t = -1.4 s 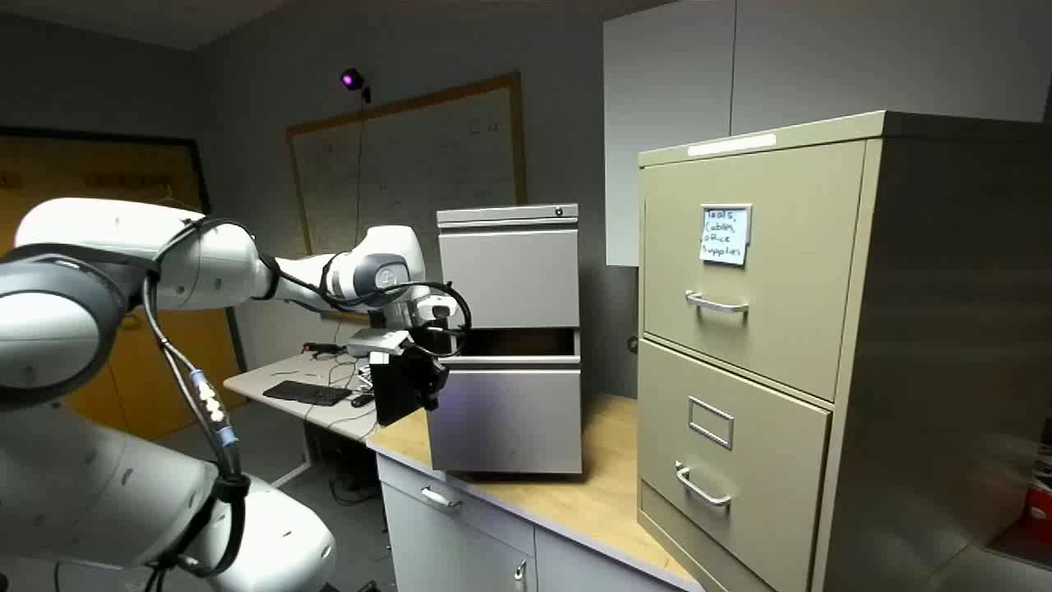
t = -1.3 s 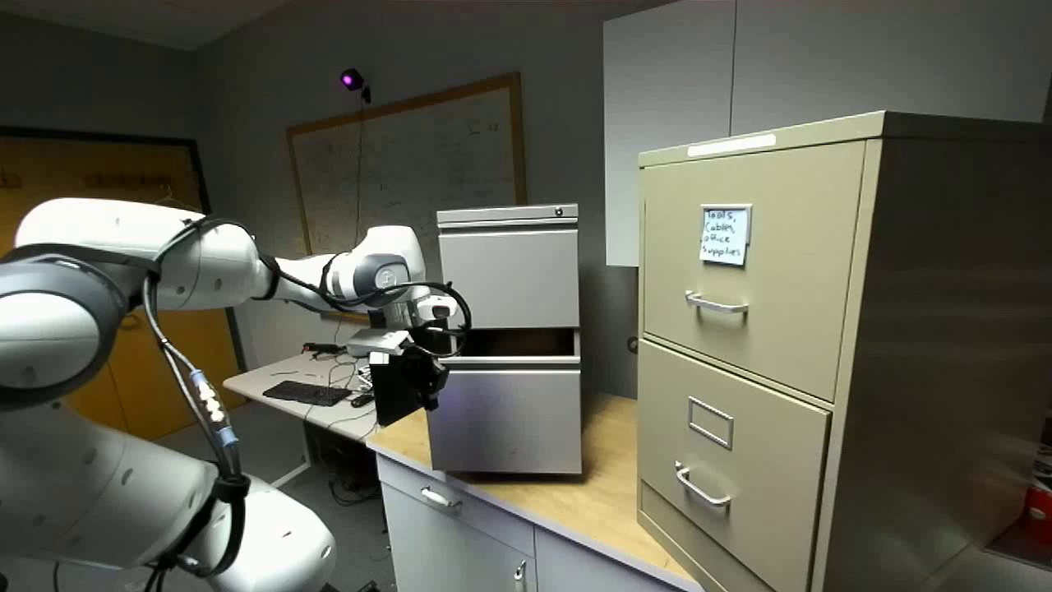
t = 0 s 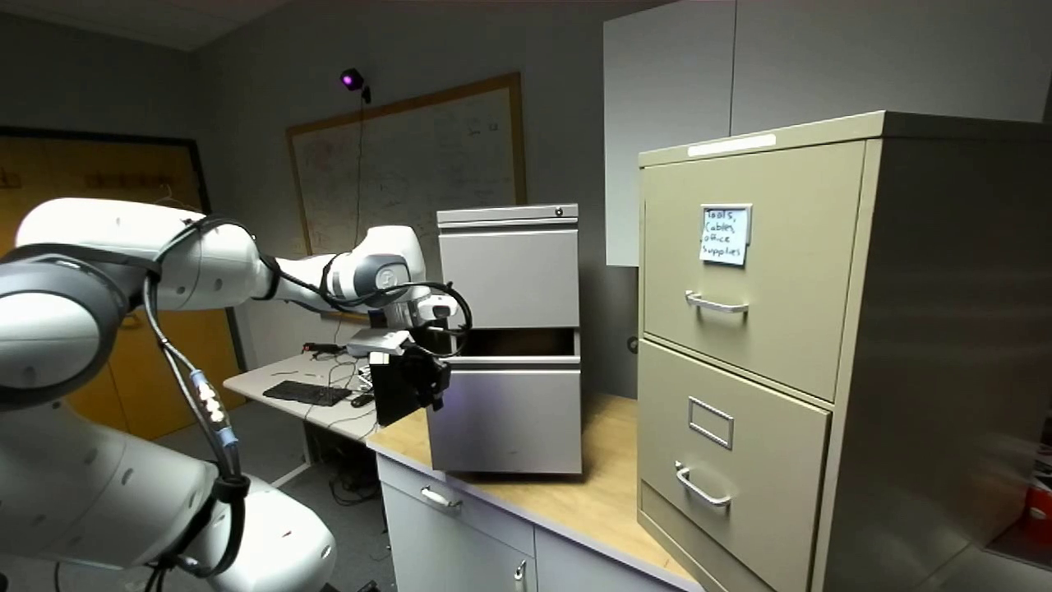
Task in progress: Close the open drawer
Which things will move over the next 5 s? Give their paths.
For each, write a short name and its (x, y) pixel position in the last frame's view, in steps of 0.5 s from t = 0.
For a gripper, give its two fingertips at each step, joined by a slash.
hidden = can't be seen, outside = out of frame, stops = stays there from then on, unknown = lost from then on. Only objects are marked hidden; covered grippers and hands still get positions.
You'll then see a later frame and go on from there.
gripper: (439, 407)/(429, 405) (458, 403)/(432, 396) (488, 395)/(461, 386) (530, 395)/(520, 388) (542, 385)/(541, 384) (533, 359)/(531, 357) (534, 357)/(533, 355) (537, 361)/(536, 359) (552, 410)/(551, 407) (553, 389)/(553, 387) (553, 379)/(552, 377)

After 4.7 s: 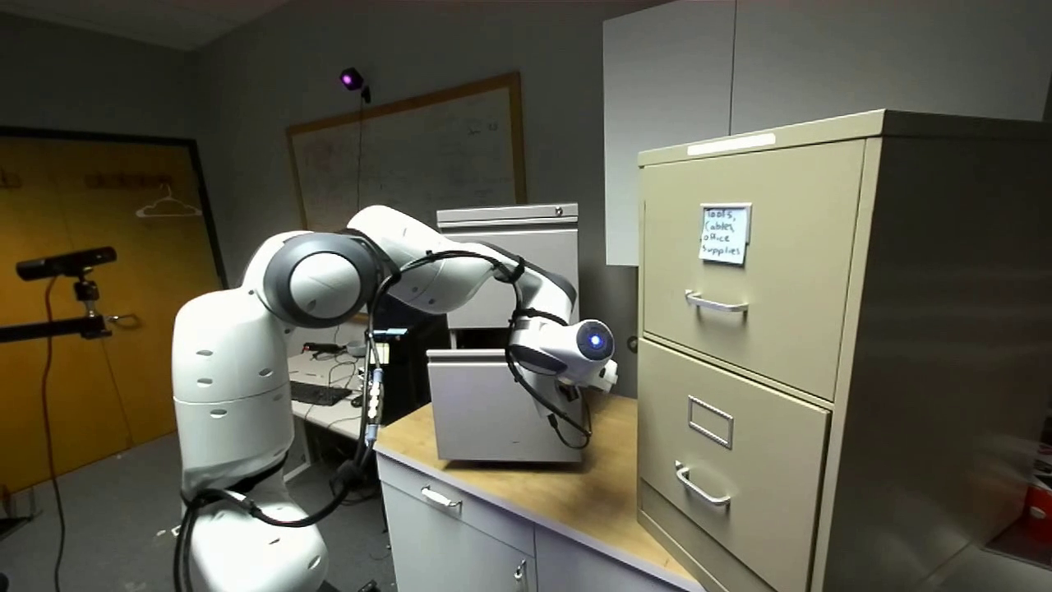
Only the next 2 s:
grey metal drawer: (508, 400) (510, 396) (511, 390) (515, 383) (517, 379)
gripper: (554, 383)/(553, 381) (551, 372)/(550, 371) (543, 350)/(542, 349) (541, 345)/(540, 343) (537, 340)/(536, 338)

